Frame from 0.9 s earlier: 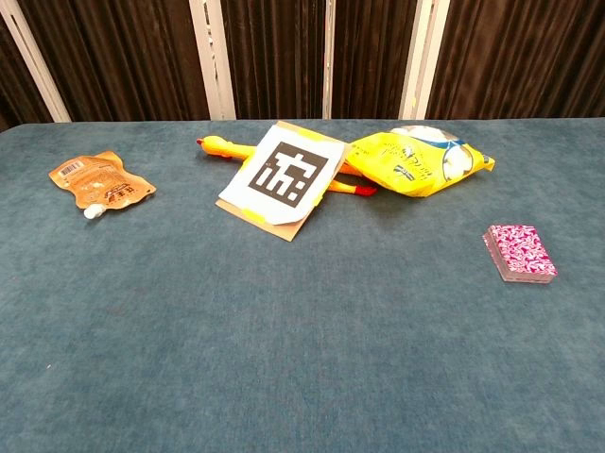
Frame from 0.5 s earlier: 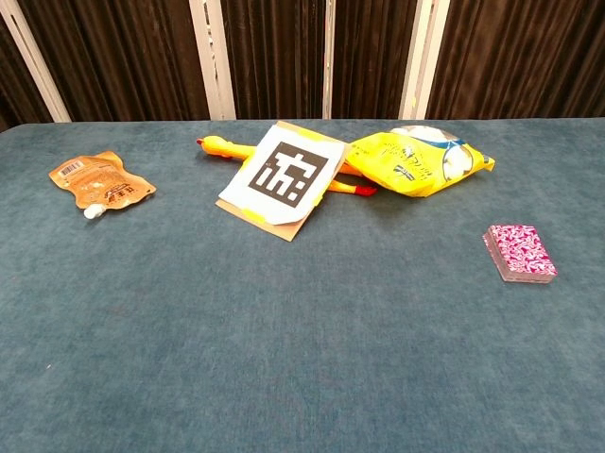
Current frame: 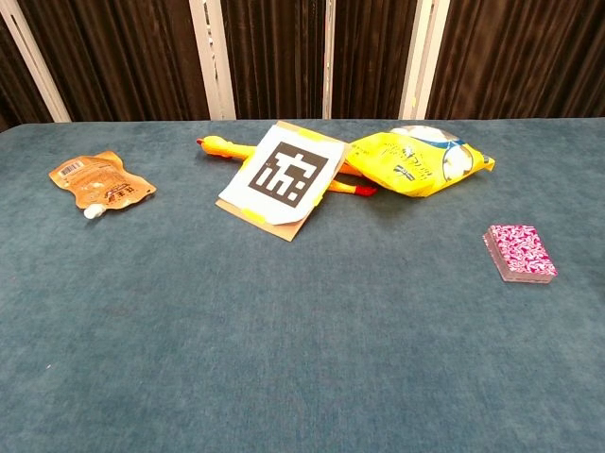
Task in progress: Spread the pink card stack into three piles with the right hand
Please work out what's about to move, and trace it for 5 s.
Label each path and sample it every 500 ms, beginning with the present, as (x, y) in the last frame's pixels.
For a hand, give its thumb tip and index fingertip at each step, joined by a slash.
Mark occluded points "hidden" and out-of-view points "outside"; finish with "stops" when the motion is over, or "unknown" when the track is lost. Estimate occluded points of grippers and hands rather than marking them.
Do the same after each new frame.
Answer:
pink card pile: (521, 251) (521, 251) (521, 251) (521, 251) (521, 251) (521, 251) (521, 251) (521, 253) (533, 239) (574, 234) (600, 250)
right robot hand: outside (599, 243)/(553, 169) (568, 258)/(518, 178) (547, 271)/(497, 188) (529, 277)/(492, 198) (530, 279)/(499, 204) (531, 283)/(509, 219) (530, 284)/(513, 228) (542, 270)/(525, 215) (583, 265)/(567, 209) (603, 278)/(596, 219)

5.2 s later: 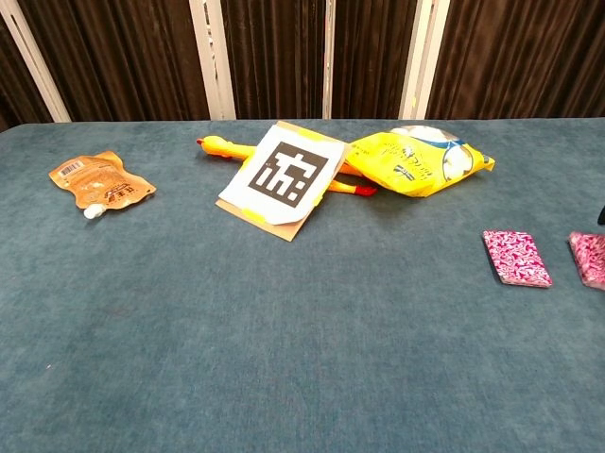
pink card pile: (517, 258) (517, 258) (517, 258) (517, 258) (517, 258) (516, 259) (515, 260) (502, 249) (459, 252) (428, 261) (423, 262)
right robot hand: (603, 285)/(599, 223) (603, 283)/(583, 211) (578, 278)/(541, 208) (541, 281)/(506, 211) (536, 287)/(504, 218) (531, 289)/(507, 233) (528, 288)/(509, 235) (516, 278)/(497, 224) (473, 285)/(455, 227) (454, 291)/(430, 223) (518, 258)/(482, 175)

